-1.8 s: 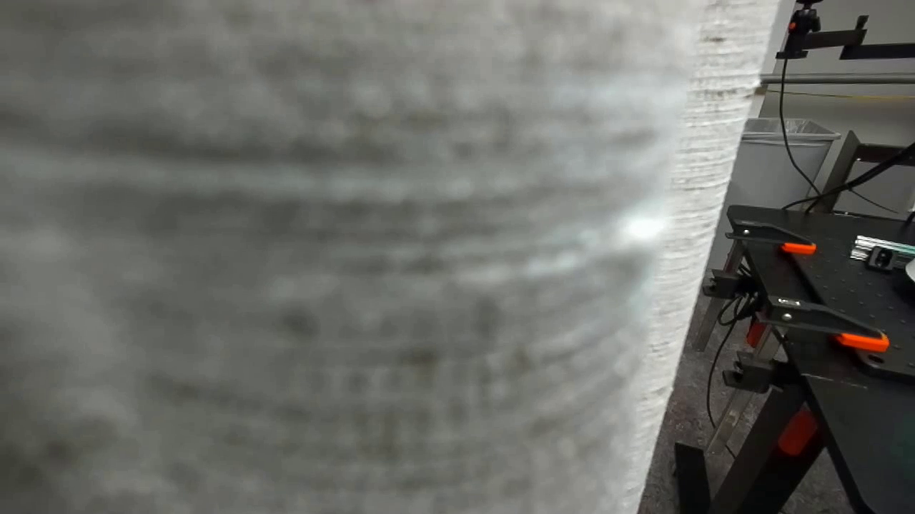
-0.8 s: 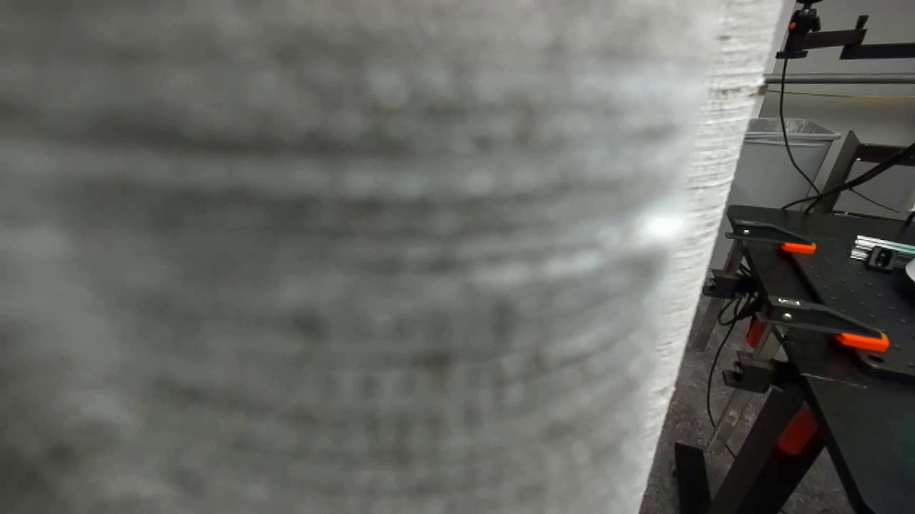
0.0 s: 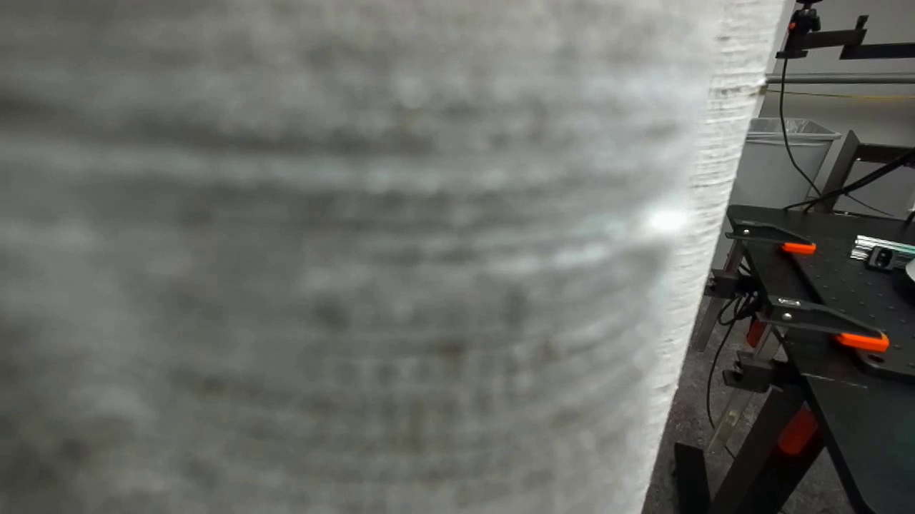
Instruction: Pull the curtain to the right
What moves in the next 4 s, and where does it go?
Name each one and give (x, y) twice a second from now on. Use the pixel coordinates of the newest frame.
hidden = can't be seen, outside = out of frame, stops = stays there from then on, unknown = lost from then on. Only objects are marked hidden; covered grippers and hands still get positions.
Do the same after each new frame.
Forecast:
gray woven curtain: (362, 241) (365, 241) (340, 241) (319, 243) (334, 243) (368, 240) (430, 251) (457, 257) (404, 246)

